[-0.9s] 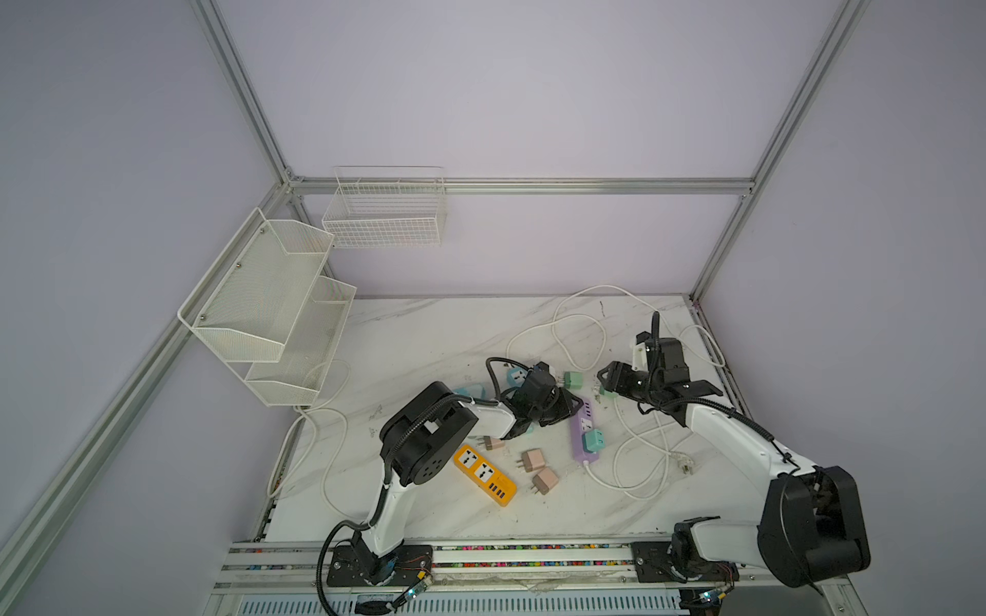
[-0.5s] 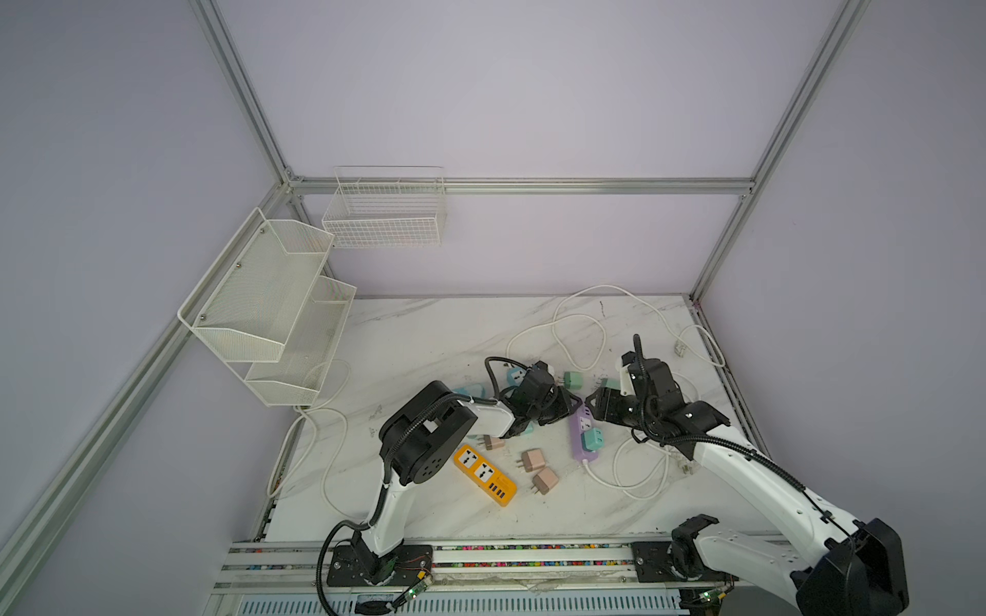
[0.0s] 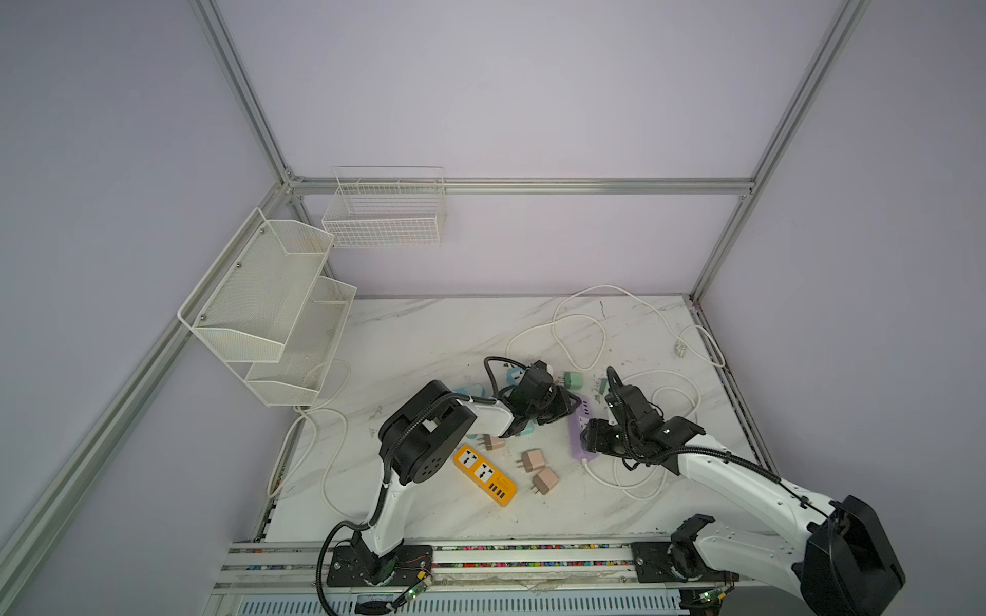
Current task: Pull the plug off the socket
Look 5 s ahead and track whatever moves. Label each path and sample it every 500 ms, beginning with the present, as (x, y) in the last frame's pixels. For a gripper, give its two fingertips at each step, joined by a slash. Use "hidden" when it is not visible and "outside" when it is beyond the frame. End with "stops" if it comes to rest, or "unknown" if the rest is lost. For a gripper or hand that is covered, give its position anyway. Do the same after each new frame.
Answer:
robot's right gripper: (582, 436)/(603, 441) (578, 440)/(592, 443) (579, 439)/(589, 441) (580, 435)/(589, 437) (580, 432)/(590, 434) (576, 432)/(586, 433) (575, 430)/(585, 431) (576, 429)/(585, 430) (580, 429)/(588, 432) (576, 432)/(585, 434) (585, 422)/(594, 424)

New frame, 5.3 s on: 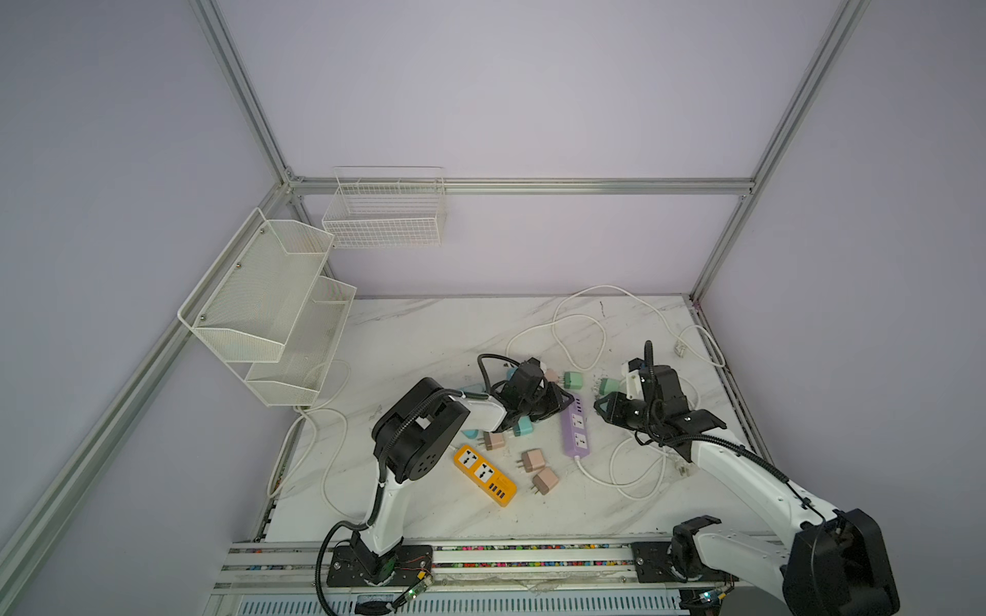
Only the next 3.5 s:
robot's left gripper: (566, 404)/(573, 400) (565, 404)/(574, 399) (563, 406)/(578, 399) (555, 407)/(575, 400) (543, 380)/(570, 372) (392, 370)/(431, 354) (363, 396)/(402, 388) (372, 385)/(410, 380)
robot's right gripper: (596, 405)/(605, 408) (592, 403)/(599, 408) (592, 409)/(600, 415) (596, 396)/(618, 410) (624, 336)/(654, 354) (657, 356)/(691, 374) (633, 351)/(668, 357) (627, 354)/(662, 356)

